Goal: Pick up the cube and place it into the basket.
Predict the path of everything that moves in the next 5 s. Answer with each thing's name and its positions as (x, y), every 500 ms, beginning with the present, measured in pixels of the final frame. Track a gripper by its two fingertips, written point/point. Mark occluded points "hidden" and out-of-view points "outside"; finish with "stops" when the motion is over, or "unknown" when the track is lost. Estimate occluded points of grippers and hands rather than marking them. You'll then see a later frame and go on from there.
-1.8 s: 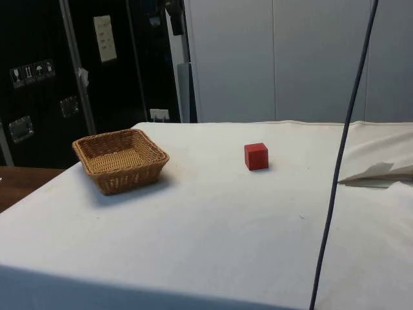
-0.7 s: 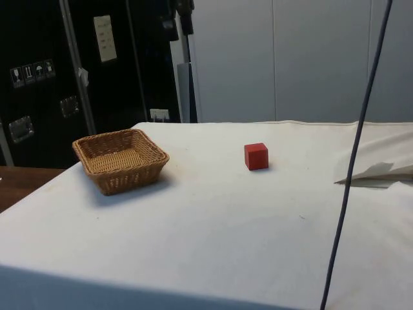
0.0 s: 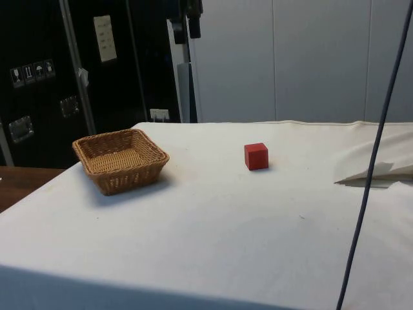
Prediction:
robot gripper: (180, 43)/(196, 37) (184, 44)/(198, 39) (187, 46)/(200, 41) (192, 49)/(200, 44) (199, 55)/(201, 50) (208, 61)/(207, 54) (217, 67)/(210, 57) (224, 76)/(214, 66) (233, 84)/(222, 74) (244, 91)/(231, 82) (251, 96)/(237, 87)

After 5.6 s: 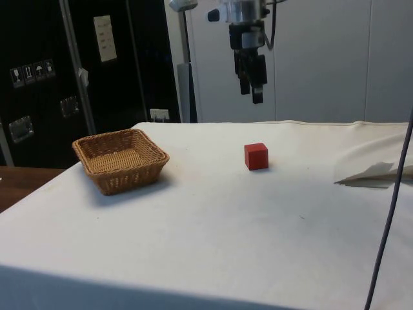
robot gripper: (258, 102)/(245, 94) (258, 108)/(247, 99) (258, 112)/(247, 101) (259, 118)/(248, 108) (257, 128)/(247, 118) (256, 136)/(245, 123) (257, 139)/(247, 126) (259, 146)/(249, 132) (260, 153)/(250, 138) (262, 161)/(252, 145) (263, 166)/(253, 149)

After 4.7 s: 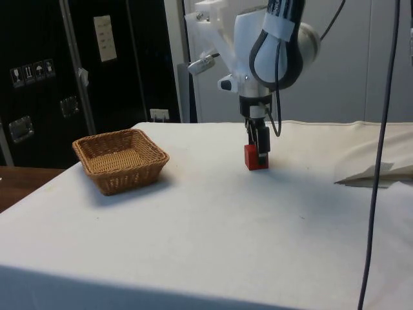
red cube: (256, 156) (256, 156) (256, 156) (256, 155) (254, 152) (249, 142) (244, 129) (241, 119) (238, 109) (235, 98) (232, 89)
robot gripper: (263, 164)/(253, 148) (264, 167)/(254, 150) (264, 167)/(254, 150) (263, 167)/(254, 152) (261, 163)/(255, 153) (256, 152)/(251, 143) (251, 140)/(245, 131) (248, 130)/(243, 122) (245, 119)/(240, 113) (242, 109)/(238, 103) (239, 99)/(235, 94)

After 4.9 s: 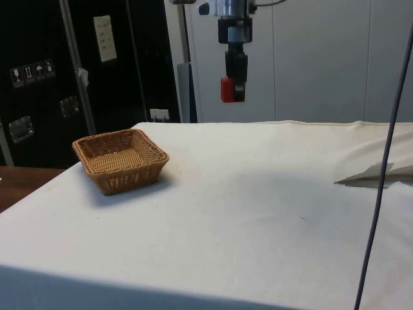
red cube: (233, 90) (229, 85) (223, 83) (211, 82) (198, 83) (184, 85) (168, 89) (152, 92) (142, 96) (132, 98) (122, 107)
robot gripper: (239, 100)/(236, 95) (236, 95)/(232, 90) (230, 94)/(226, 89) (218, 92)/(215, 88) (205, 93)/(202, 89) (190, 95)/(188, 91) (174, 99)/(172, 94) (157, 103)/(156, 98) (147, 105)/(146, 100) (136, 108)/(136, 103) (127, 118)/(127, 112)

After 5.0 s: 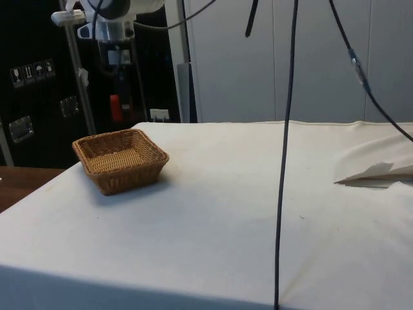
red cube: (122, 107) (120, 115) (121, 121) (122, 128) (123, 136) (124, 146) (125, 153) stops
robot gripper: (127, 118)/(127, 112) (126, 126)/(125, 119) (126, 132)/(126, 124) (128, 139)/(127, 130) (129, 146)/(128, 138) (130, 156)/(129, 147) (130, 163)/(130, 153) (131, 164)/(130, 154) (131, 165)/(130, 155) (131, 165)/(130, 154) (129, 165)/(130, 149)

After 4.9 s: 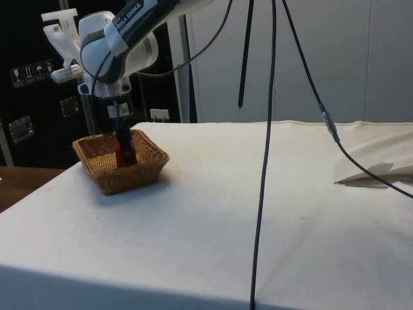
robot gripper: (130, 167)/(130, 152) (126, 154)/(128, 139) (123, 136)/(126, 124) (123, 125)/(126, 115) (122, 114)/(127, 105) (121, 111)/(130, 103) (119, 110)/(132, 103) (117, 111)/(134, 103) (119, 112)/(135, 103) (125, 110)/(141, 102) (128, 112)/(145, 104)

